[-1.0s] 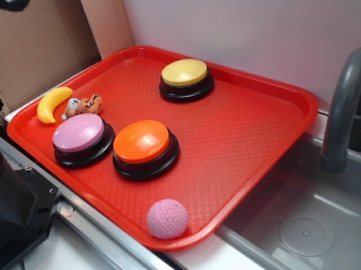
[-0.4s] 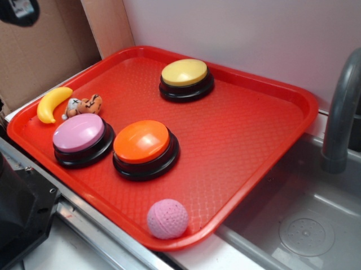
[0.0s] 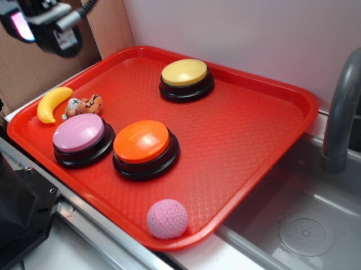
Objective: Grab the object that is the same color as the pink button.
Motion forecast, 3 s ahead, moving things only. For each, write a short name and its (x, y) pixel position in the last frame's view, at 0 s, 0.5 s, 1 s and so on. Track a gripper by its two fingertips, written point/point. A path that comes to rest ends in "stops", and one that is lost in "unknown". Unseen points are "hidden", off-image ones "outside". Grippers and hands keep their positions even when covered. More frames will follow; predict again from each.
pink dimpled ball: (168, 219) (168, 219) (168, 219) (170, 220) (166, 210) (155, 186) (143, 162)
robot's right gripper: (43, 47)/(72, 55) (97, 104)/(136, 122) (129, 151)/(172, 175) (140, 181)/(183, 208) (155, 207)/(194, 236) (158, 216)/(184, 234) (143, 179)/(163, 191)

